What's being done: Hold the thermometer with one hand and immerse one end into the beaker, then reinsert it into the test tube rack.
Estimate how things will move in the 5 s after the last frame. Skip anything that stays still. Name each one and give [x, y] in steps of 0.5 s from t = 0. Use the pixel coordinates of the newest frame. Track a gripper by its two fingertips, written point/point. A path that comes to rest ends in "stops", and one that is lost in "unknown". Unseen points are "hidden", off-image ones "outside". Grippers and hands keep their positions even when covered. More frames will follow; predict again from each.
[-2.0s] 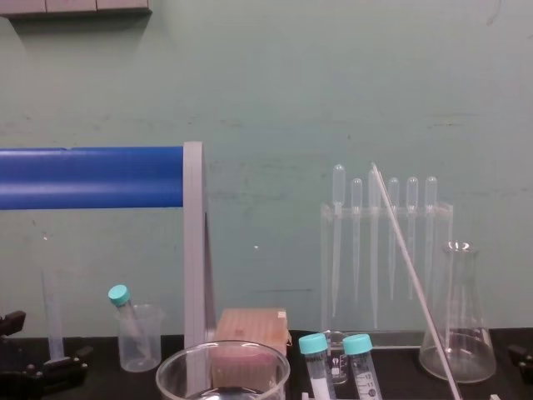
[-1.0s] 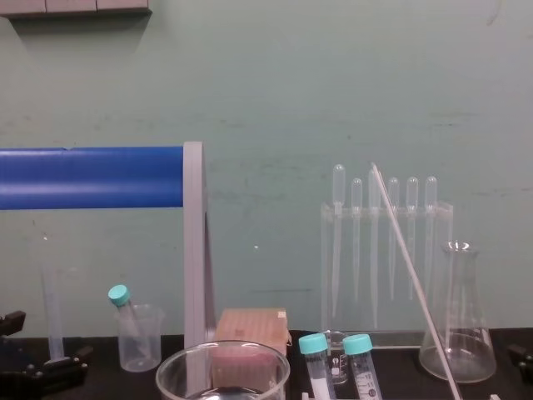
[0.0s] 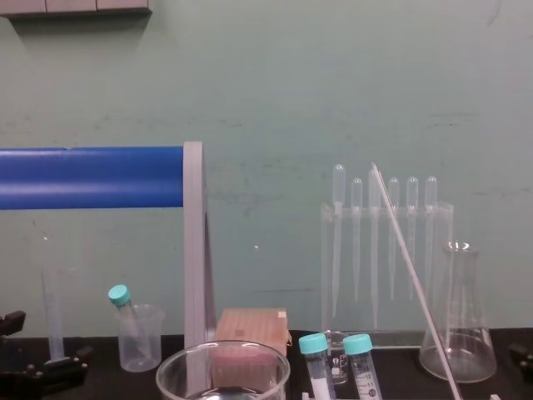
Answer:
right gripper: [513, 352]/[531, 320] [500, 264]/[531, 249] [487, 176]/[531, 177] [418, 170]/[485, 171] [390, 180]/[448, 183] [370, 200]/[424, 202] [359, 220]/[413, 221] [355, 229]/[409, 229] [357, 230]/[411, 229] [358, 230]/[412, 229] [365, 230]/[408, 229]

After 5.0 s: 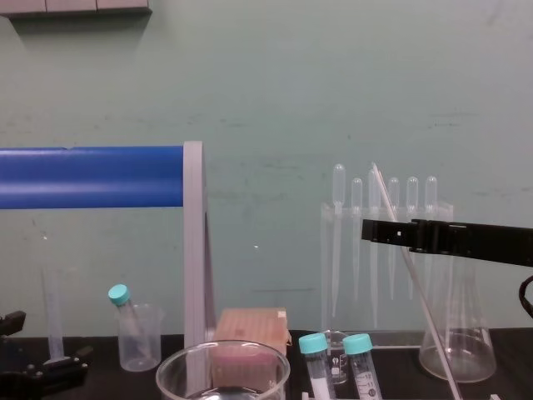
glass thermometer: [431, 323] [431, 323] [431, 323] [435, 303] [416, 234] [379, 140] [294, 101] [227, 147] [208, 211] [207, 249] [207, 257]
right gripper: [365, 230]/[408, 229] [380, 231]/[396, 231] [385, 231]/[394, 231] [392, 208]/[398, 209] [382, 131]/[388, 132] [360, 27]/[367, 30] [276, 1]/[282, 2] [204, 25]/[210, 27] [180, 105]/[186, 104] [176, 153]/[182, 149] [175, 161]/[181, 157]

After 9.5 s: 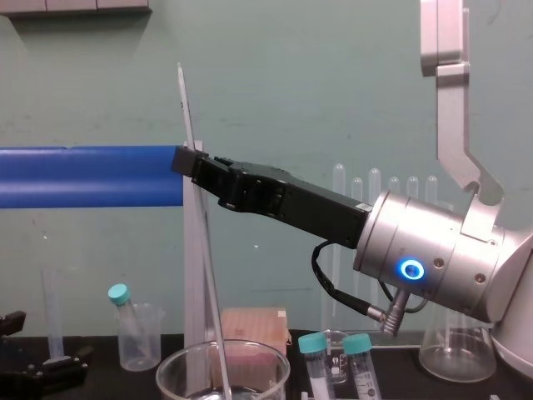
glass thermometer: [207, 256] [207, 256] [207, 256] [207, 256] [207, 256] [206, 240] [247, 218] [351, 190] [455, 161] [468, 189] [458, 232]
right gripper: [176, 160]/[182, 157] [176, 160]/[182, 157] [176, 160]/[182, 157] [176, 160]/[182, 157] [176, 160]/[182, 157] [175, 142]/[181, 139] [218, 114]/[224, 113] [329, 73]/[335, 73] [439, 32]/[446, 34] [449, 69]/[455, 70] [433, 125]/[440, 125]

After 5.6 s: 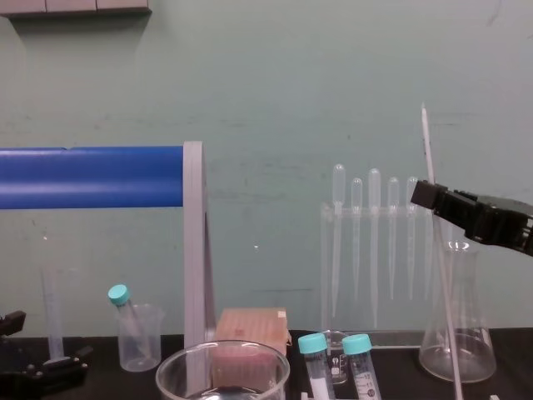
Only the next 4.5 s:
glass thermometer: [446, 284] [446, 290] [446, 289] [442, 296] [426, 323] stops
right gripper: [414, 193]/[421, 191] [414, 198]/[421, 196] [410, 196]/[424, 194] [403, 194]/[428, 193] [394, 194]/[434, 193] [413, 196]/[462, 195] [476, 200]/[531, 199] outside outside outside

